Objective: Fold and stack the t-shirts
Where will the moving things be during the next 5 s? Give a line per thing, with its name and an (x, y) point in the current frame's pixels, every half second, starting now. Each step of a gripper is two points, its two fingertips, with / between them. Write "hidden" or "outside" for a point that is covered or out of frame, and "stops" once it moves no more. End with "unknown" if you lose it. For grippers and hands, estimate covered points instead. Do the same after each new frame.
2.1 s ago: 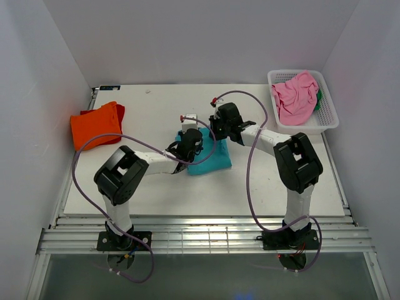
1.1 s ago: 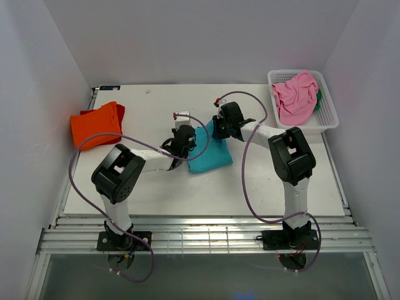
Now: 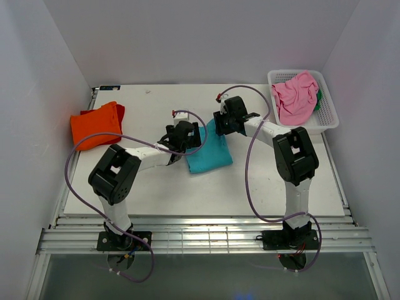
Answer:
robot's left gripper: (180, 139)/(197, 137) (178, 143)/(195, 140) (173, 160)/(191, 156) (184, 161)/(199, 158) (187, 161)/(202, 157) (188, 160)/(203, 157) (187, 161)/(202, 157) (189, 159)/(204, 155) (195, 157)/(209, 153) (200, 156)/(214, 152) (203, 156)/(206, 155)
robot's right gripper: (217, 132)/(223, 130) (218, 134)/(224, 132) (224, 133)/(231, 131) (225, 136)/(232, 135) (218, 143)/(223, 142) (213, 154)/(213, 154) stops

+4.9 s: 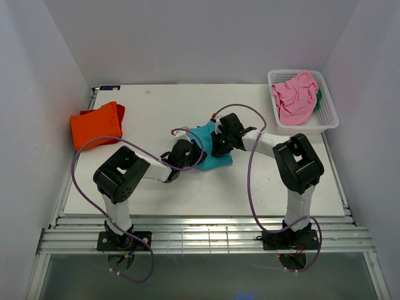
teal folded t-shirt: (209, 147) (205, 147) (179, 135) (164, 130) (166, 133) (182, 145) (197, 157) (199, 161) (199, 164) (198, 164) (189, 161)
robot's left gripper: (203, 156)/(207, 155) (200, 155)/(200, 155) (176, 138)/(176, 138) (157, 134)/(157, 134) (159, 144)/(159, 144) (169, 150)/(169, 150) (189, 167)/(189, 167) (191, 171)/(191, 171) (186, 172)/(193, 172) (182, 173)/(192, 172) (169, 170)/(179, 168)
robot's right gripper: (212, 155)/(213, 154) (214, 156)/(217, 155) (223, 142)/(227, 141) (228, 149)/(232, 148) (226, 149)/(229, 147) (210, 147)/(214, 146) (200, 141)/(203, 139) (202, 159)/(205, 158) (203, 163)/(206, 162) (203, 166)/(206, 165) (202, 168)/(205, 167)

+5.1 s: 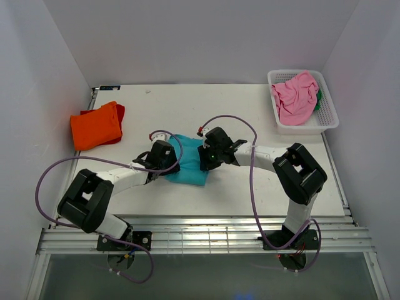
teal folded t-shirt: (188, 160) (188, 161) (190, 166) (191, 166) (189, 168) (189, 168) (190, 169) (191, 169) (196, 170) (198, 170) (177, 157)
robot's left gripper: (168, 169)/(178, 167) (172, 171)/(182, 169) (176, 181)/(185, 179) (174, 181)/(184, 178) (173, 181)/(184, 178) (167, 178)/(181, 175) (172, 168)/(185, 164) (178, 170)/(190, 167) (188, 169)/(199, 167) (193, 171)/(196, 171) (171, 151)/(174, 150)
robot's right gripper: (201, 168)/(205, 167) (202, 168)/(206, 167) (203, 167)/(206, 166) (197, 162)/(197, 162) (194, 181)/(194, 181) (194, 181)/(194, 181) (195, 182)/(195, 182) (195, 183)/(195, 183) (197, 183)/(197, 183) (195, 184)/(197, 183) (206, 168)/(210, 166)

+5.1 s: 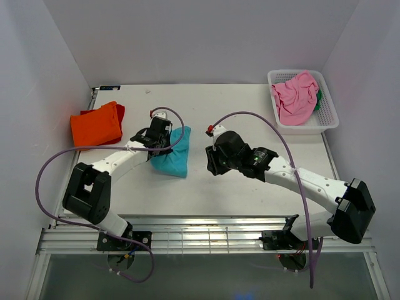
teal folded t-shirt: (171, 152) (157, 139) (136, 129) (119, 119) (109, 113) (102, 114) (103, 119) (103, 119) (103, 119) (101, 121) (100, 121)
robot's left gripper: (165, 149)/(168, 149) (151, 135)/(154, 135) (123, 125)/(126, 124) (116, 107)/(119, 106) (97, 103)/(100, 102) (95, 109)/(98, 108) (92, 119)/(95, 117) (93, 130)/(95, 129) (83, 112)/(90, 108) (75, 90)/(88, 84) (93, 114)/(100, 110)
robot's right gripper: (208, 168)/(212, 165) (213, 174)/(218, 171) (212, 179)/(216, 176) (211, 185)/(215, 182) (212, 189)/(216, 186) (212, 189)/(215, 186) (214, 191)/(217, 189) (214, 191)/(217, 189) (214, 195)/(218, 192) stops

